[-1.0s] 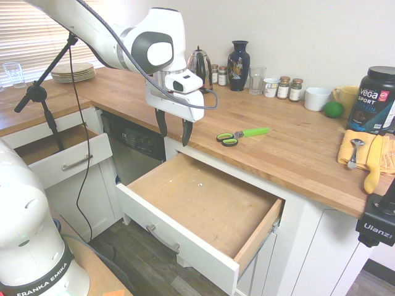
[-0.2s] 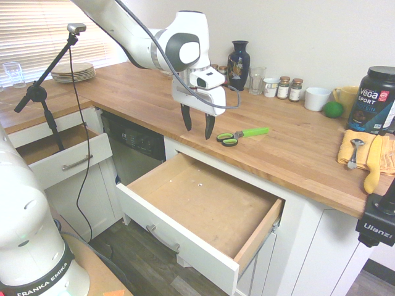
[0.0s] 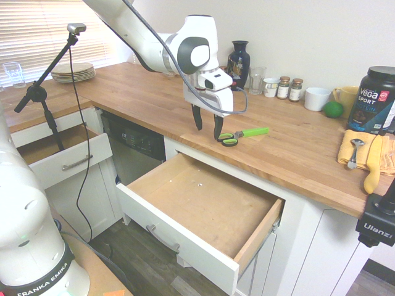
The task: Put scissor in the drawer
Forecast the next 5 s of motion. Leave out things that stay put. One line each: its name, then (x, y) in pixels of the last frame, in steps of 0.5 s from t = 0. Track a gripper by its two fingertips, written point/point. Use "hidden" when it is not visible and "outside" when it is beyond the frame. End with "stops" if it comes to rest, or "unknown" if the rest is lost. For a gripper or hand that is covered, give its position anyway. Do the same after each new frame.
green and black scissors: (241, 136) (241, 136) (241, 136) (241, 136) (241, 136) (241, 136) (241, 136) (241, 136) (241, 133) (239, 126) (227, 126)
gripper: (217, 137)/(202, 129) (230, 137)/(218, 128) (237, 135)/(225, 126) (241, 139)/(229, 130) (244, 141)/(232, 132) (245, 141)/(234, 132) (243, 140)/(234, 132) (240, 137)/(236, 134) (240, 136)/(238, 135) (238, 125)/(235, 123) (234, 119)/(232, 117)

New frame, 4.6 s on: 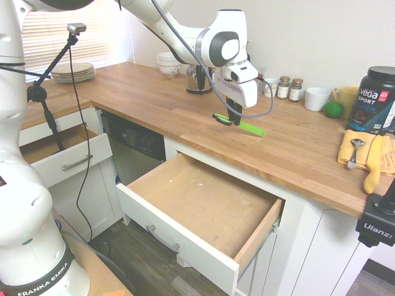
green and black scissors: (238, 125) (224, 126) (209, 127) (194, 128) (188, 154) (188, 176) (191, 194) (195, 200) (196, 203) (196, 205) (196, 206)
gripper: (237, 123)/(235, 121) (231, 117)/(229, 115) (208, 116)/(205, 115) (192, 127)/(189, 126) (184, 152)/(180, 151) (188, 174)/(184, 173) (192, 194)/(189, 192) (196, 200)/(193, 198) (198, 203)/(195, 201) (197, 203)/(194, 201) (201, 201)/(193, 196)

